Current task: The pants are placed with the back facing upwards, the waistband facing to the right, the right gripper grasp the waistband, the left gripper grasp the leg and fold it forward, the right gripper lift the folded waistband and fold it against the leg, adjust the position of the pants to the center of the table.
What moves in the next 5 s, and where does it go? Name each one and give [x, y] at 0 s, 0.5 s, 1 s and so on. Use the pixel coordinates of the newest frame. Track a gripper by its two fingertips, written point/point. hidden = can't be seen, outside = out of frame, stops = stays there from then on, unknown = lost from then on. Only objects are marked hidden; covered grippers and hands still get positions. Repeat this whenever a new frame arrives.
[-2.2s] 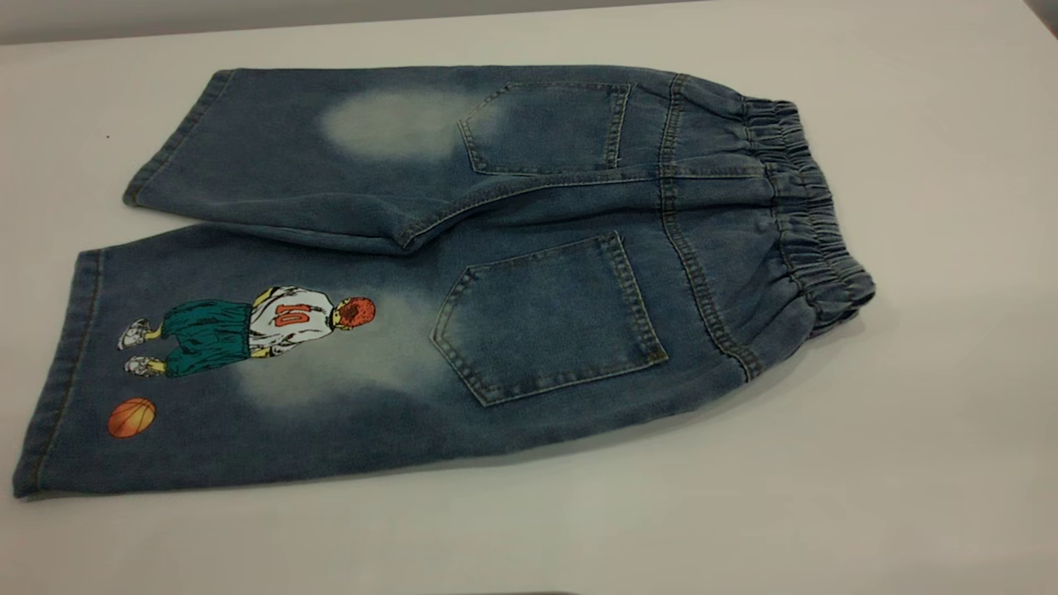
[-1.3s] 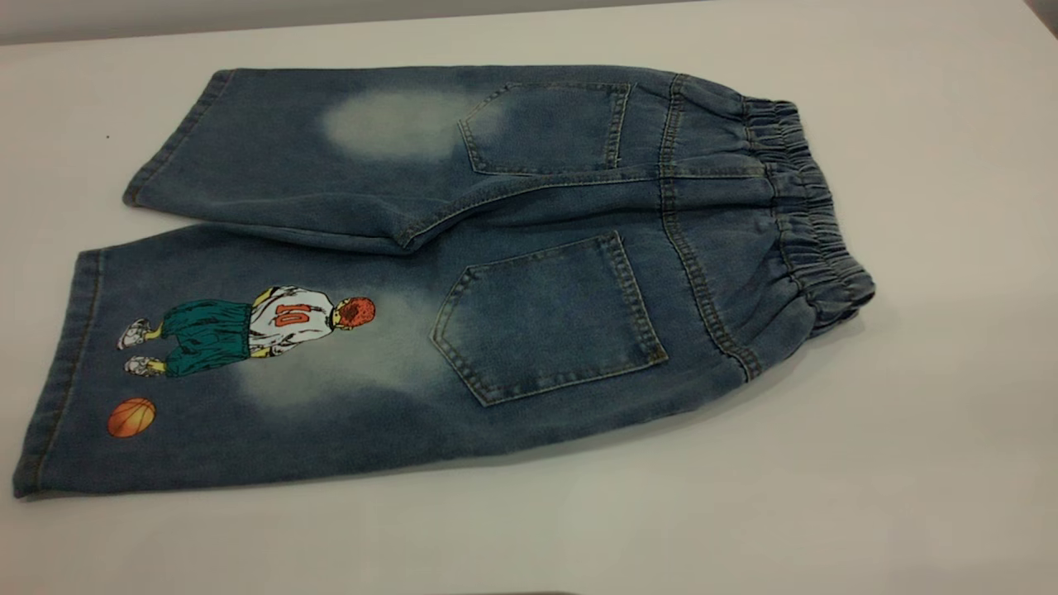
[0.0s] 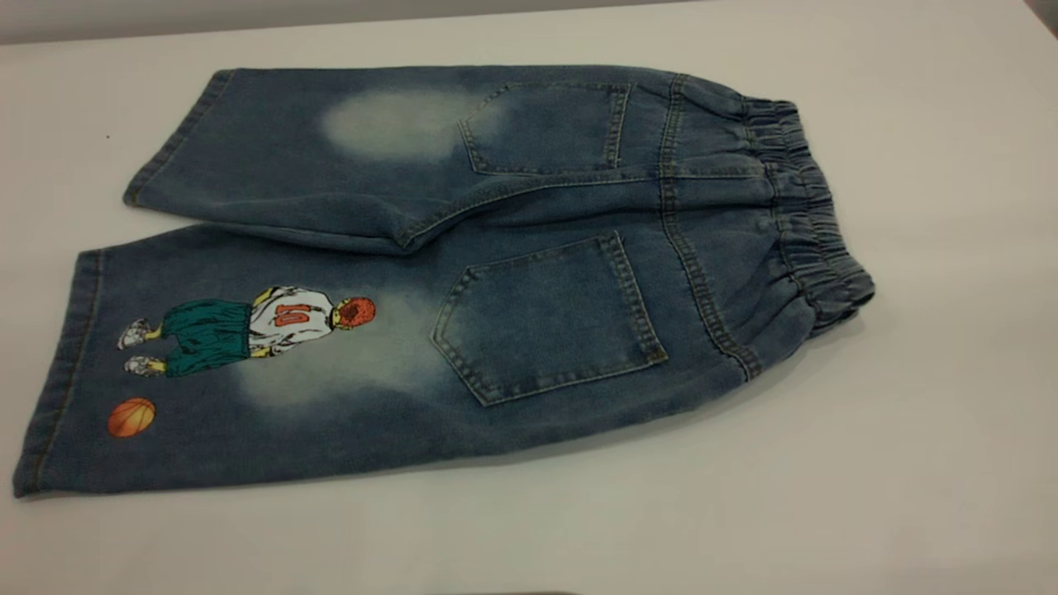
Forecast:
blue denim pants: [443, 274] [443, 274] [443, 274] [443, 274] [443, 274] [441, 274] [436, 274] [435, 274] [434, 273] [433, 268] [428, 156]
robot's left gripper: outside outside outside outside outside outside outside/[27, 341] outside/[34, 438] outside/[61, 465] [24, 461]/[32, 460] outside
robot's right gripper: outside outside [927, 171]/[1007, 223] [842, 281]/[908, 333] [809, 285]/[869, 332] [815, 291]/[824, 298] [794, 272]/[797, 274] [794, 274]/[798, 276] [794, 274]/[798, 276] [793, 277]/[797, 279] [801, 17]/[805, 20]

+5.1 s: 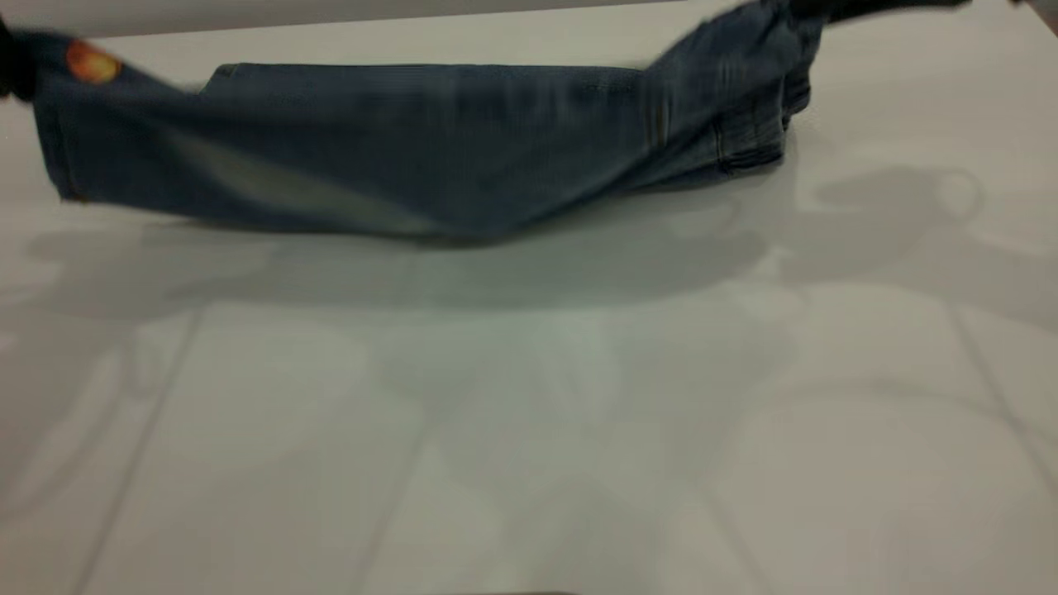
blue denim pants: [426, 136] [460, 122] [473, 113] [486, 105] [497, 100] [499, 94] [499, 94] [490, 94] [460, 97] [486, 94] [523, 90]
robot's left gripper: outside [109, 49]/[115, 48] [150, 33]/[156, 32] [184, 48]/[197, 47] [166, 4]/[221, 4] [179, 33]/[238, 39] [288, 66]/[342, 78] [316, 83]/[368, 94] [347, 142]/[396, 151] [392, 151]/[440, 162] [392, 144]/[441, 156]
robot's right gripper: outside [770, 22]/[773, 24] [813, 15]/[817, 17] [803, 10]/[824, 17] outside outside [766, 47]/[818, 61] [747, 89]/[795, 104] [708, 76]/[746, 94] [679, 85]/[710, 97] [712, 77]/[716, 79]

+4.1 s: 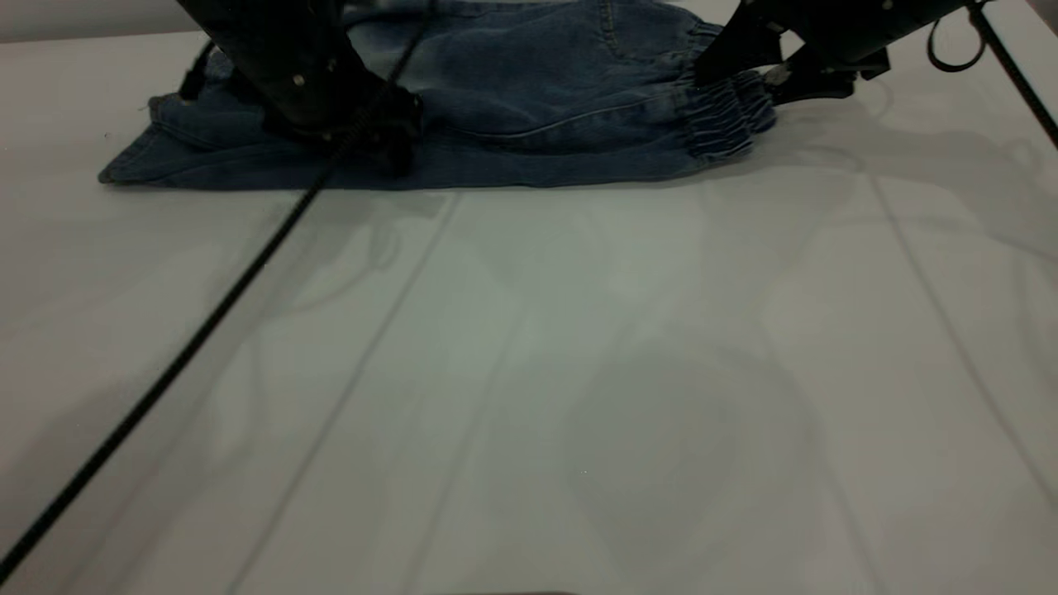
blue denim pants: [455, 98] [492, 93] [529, 89] [557, 86] [549, 89] [541, 91] [519, 99] [483, 112] [455, 117] [429, 120] [428, 121]
robot's left gripper: [353, 152]/[402, 161] [395, 151]/[443, 162] [391, 122]/[440, 133] [369, 42]/[419, 58] [371, 137]/[418, 151] [435, 147]/[482, 161] outside outside outside outside [289, 62]/[313, 93]
robot's right gripper: [700, 78]/[736, 95] [680, 86]/[707, 96] [736, 55]/[740, 57] outside outside outside outside outside outside outside/[448, 9] [604, 8]/[658, 20]

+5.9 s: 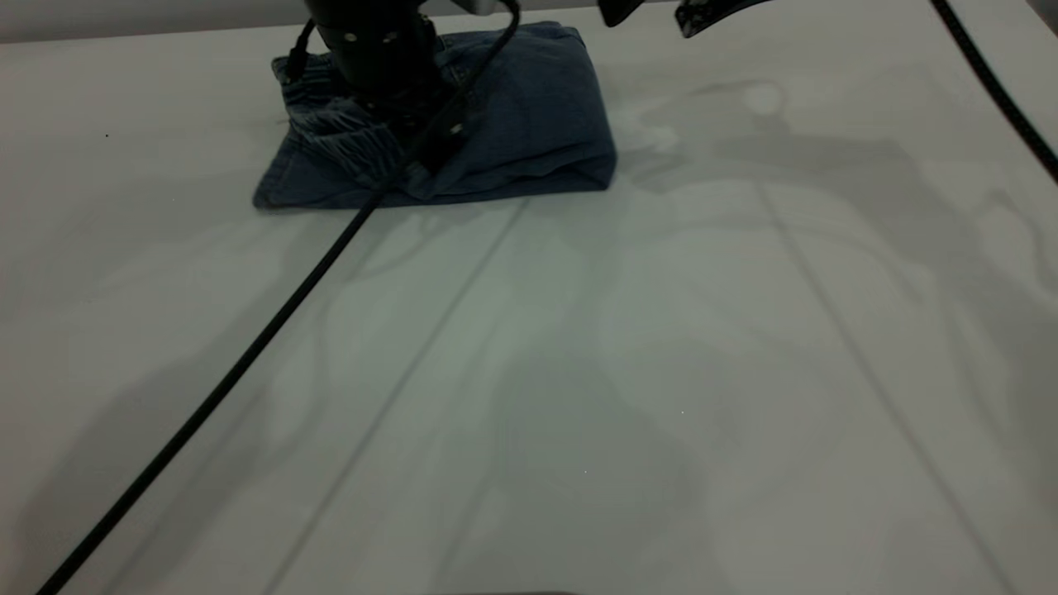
robot's left gripper: [413, 139]/[447, 164] [361, 17]/[404, 39] outside outside outside outside outside outside outside outside outside
robot's right gripper: [622, 8]/[676, 19] outside outside outside outside outside outside outside outside outside outside

